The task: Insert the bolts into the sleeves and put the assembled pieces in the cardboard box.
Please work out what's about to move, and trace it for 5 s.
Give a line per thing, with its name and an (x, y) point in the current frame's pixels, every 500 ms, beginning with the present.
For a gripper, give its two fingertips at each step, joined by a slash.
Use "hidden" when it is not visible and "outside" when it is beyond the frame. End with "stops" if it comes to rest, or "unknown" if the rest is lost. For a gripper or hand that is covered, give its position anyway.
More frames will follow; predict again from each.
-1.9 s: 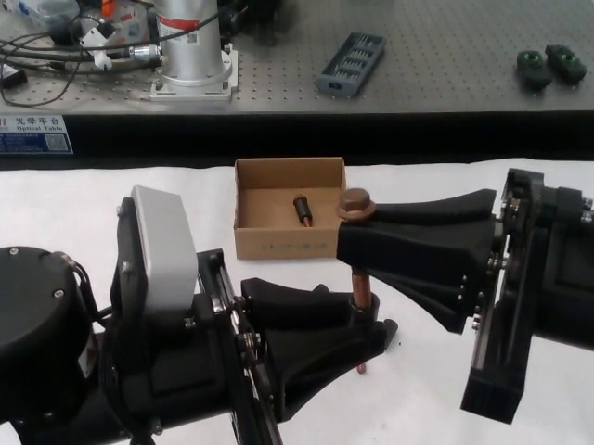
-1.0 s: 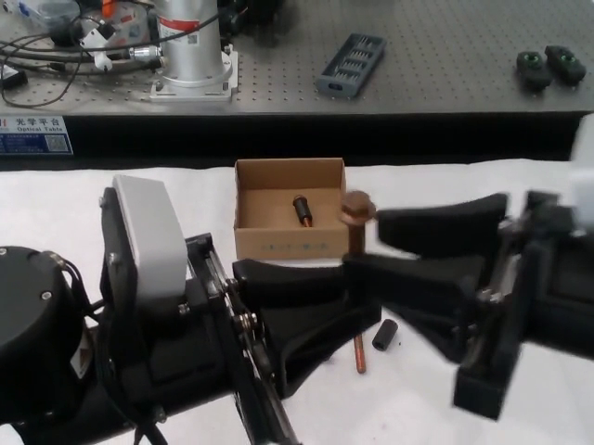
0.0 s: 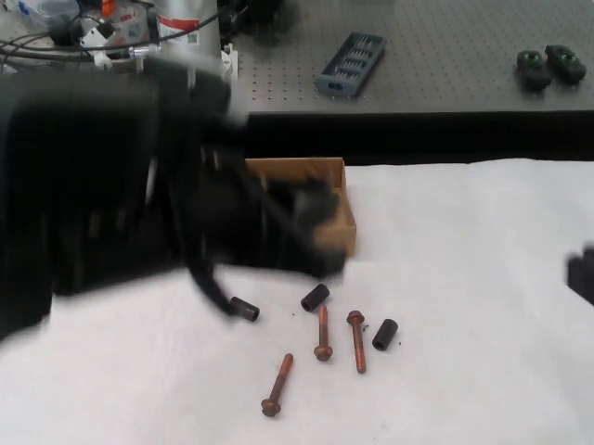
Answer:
copper bolt: hidden hidden hidden (274, 179) (284, 193) (295, 207) (301, 215) (303, 214) (303, 214) hidden hidden
copper bolt with black sleeve: hidden hidden hidden (303, 211) (305, 212) (308, 212) (312, 212) stops
robot's left gripper: (317, 51)/(337, 56) (327, 16)/(343, 16) (320, 58)/(333, 58) (298, 105)/(310, 104) (307, 137)/(318, 135) (306, 148)/(318, 147) (322, 122)/(333, 121) (266, 86)/(269, 90) (306, 144)/(305, 168) (300, 201)/(296, 220) (276, 271)/(272, 287)
robot's right gripper: (584, 273)/outside outside outside outside outside outside outside outside outside outside outside

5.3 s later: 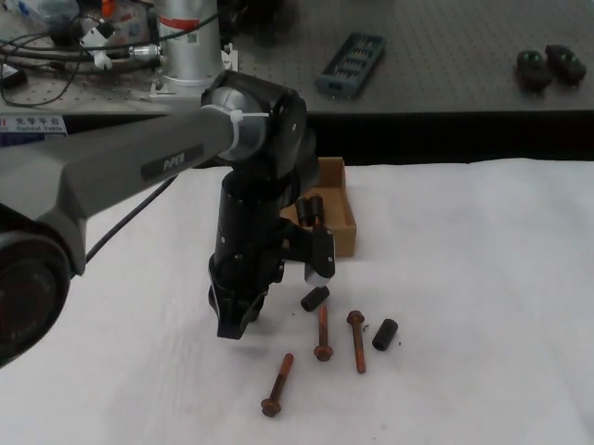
robot's left gripper: (283, 267)/(281, 279) (282, 246)/(282, 258) (292, 219)/(292, 247) (293, 224)/(291, 251) (291, 246)/(289, 272) (290, 253)/(289, 265) (299, 219)/(303, 231) (314, 34)/(324, 44) (312, 10)/(325, 18) (218, 93)/(234, 99) (178, 171)/(195, 178)
robot's right gripper: outside outside outside outside outside outside outside outside outside (540, 308)/(544, 306) (375, 276)/(378, 275)

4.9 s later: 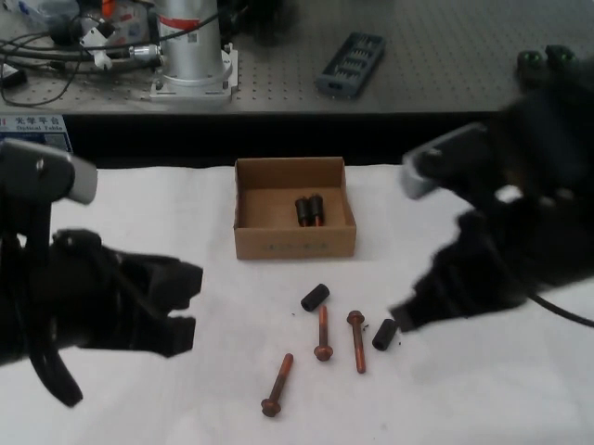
copper bolt: (278, 387) (278, 387) (278, 387) (278, 387) (278, 386) (275, 386) (272, 387) (290, 350) (308, 314) (317, 289) (312, 282)
robot's left gripper: (178, 159)/(195, 166) (160, 163)/(178, 170) (116, 142)/(135, 148) (96, 118)/(117, 124) (94, 115)/(114, 122) (97, 129)/(117, 135) (98, 131)/(118, 137) (98, 131)/(118, 137) (98, 131)/(118, 137) (212, 190)/(224, 208) (318, 316)/(329, 346)
robot's right gripper: (414, 283)/(417, 282) (337, 300)/(354, 283) (325, 324)/(324, 298) (312, 360)/(305, 335) (302, 376)/(292, 352) (289, 386)/(277, 362) (283, 407)/(272, 384) (281, 404)/(281, 398) (287, 346)/(291, 342) (358, 240)/(364, 238) (336, 199)/(340, 194)

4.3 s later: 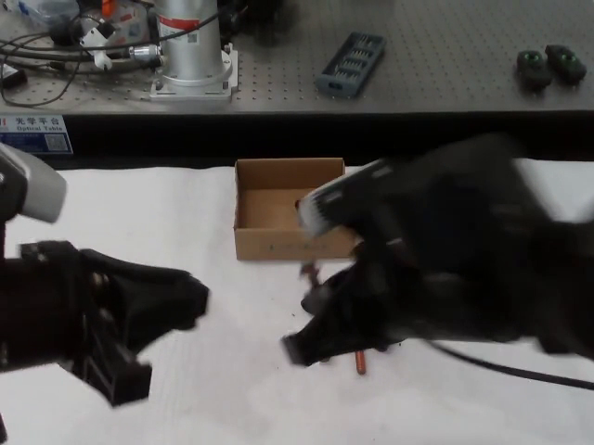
black sleeve: hidden hidden hidden (316, 382) (307, 361) (299, 342) (298, 333) (296, 324) (295, 320) (296, 339) (296, 339)
copper bolt: (318, 292) (314, 285) (310, 278) (305, 273) (297, 273) (289, 273) (282, 271) (274, 268) (270, 268) (281, 277) (289, 272)
robot's left gripper: (171, 167)/(185, 179) (280, 293)/(290, 318) (320, 306)/(332, 337) (300, 265)/(315, 294) (274, 232)/(289, 260) (277, 232)/(293, 260) (280, 238)/(295, 265) (273, 216)/(289, 244) (268, 208)/(284, 234) (274, 224)/(290, 248) (274, 224)/(290, 248)
robot's right gripper: (320, 302)/(326, 299) (365, 197)/(370, 193) (327, 221)/(330, 216) (305, 261)/(309, 256) (297, 268)/(302, 263) (290, 279)/(294, 274) (296, 297)/(300, 291) (284, 299)/(309, 267) (290, 284)/(302, 266) (301, 264)/(322, 233) (287, 247)/(309, 221)

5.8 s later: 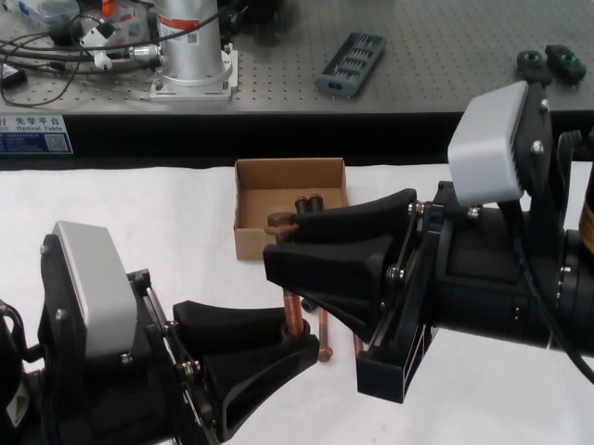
black sleeve: (296, 339) (294, 315) (292, 292) (290, 275) (289, 270) (292, 270) hidden hidden (291, 203) (290, 208) (290, 210)
copper bolt: (288, 273) (280, 253) (271, 233) (275, 242) (289, 275) (298, 250) (315, 174) (304, 154) (296, 192) (291, 211) (291, 213)
robot's left gripper: (276, 226)/(291, 251) (277, 227)/(292, 252) (256, 187)/(273, 214) (220, 140)/(238, 165) (221, 135)/(238, 158) (327, 84)/(346, 92) (369, 31)/(386, 33) (330, 45)/(344, 43) (320, 117)/(332, 116) (311, 134)/(323, 132) (313, 139)/(330, 137)
robot's right gripper: (281, 250)/(297, 232) (282, 248)/(287, 242) (302, 213)/(307, 207) (311, 230)/(315, 225) (398, 263)/(403, 259) outside outside outside stops

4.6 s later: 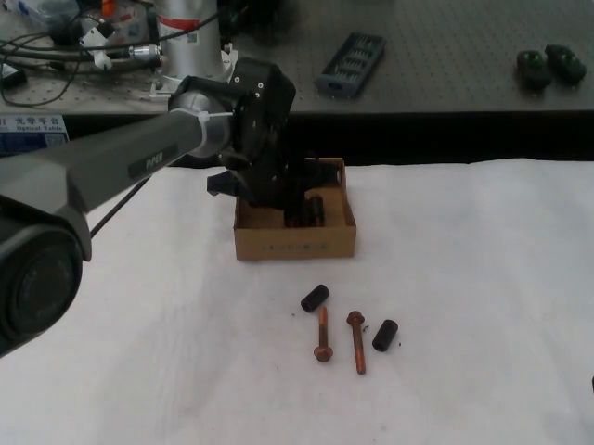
black sleeve: (315, 298) (315, 298) (315, 298) (315, 298) (314, 298) (310, 298) (301, 298) (301, 298) (304, 297) (312, 297) (313, 297)
robot's left gripper: (308, 137)/(323, 135) (318, 136)/(334, 133) (370, 113)/(378, 118) (365, 195)/(378, 211) (360, 223)/(375, 240) (356, 232)/(370, 248) (341, 243)/(350, 253) (347, 247)/(356, 256) (343, 242)/(360, 261) (359, 228)/(378, 248) (358, 223)/(376, 243)

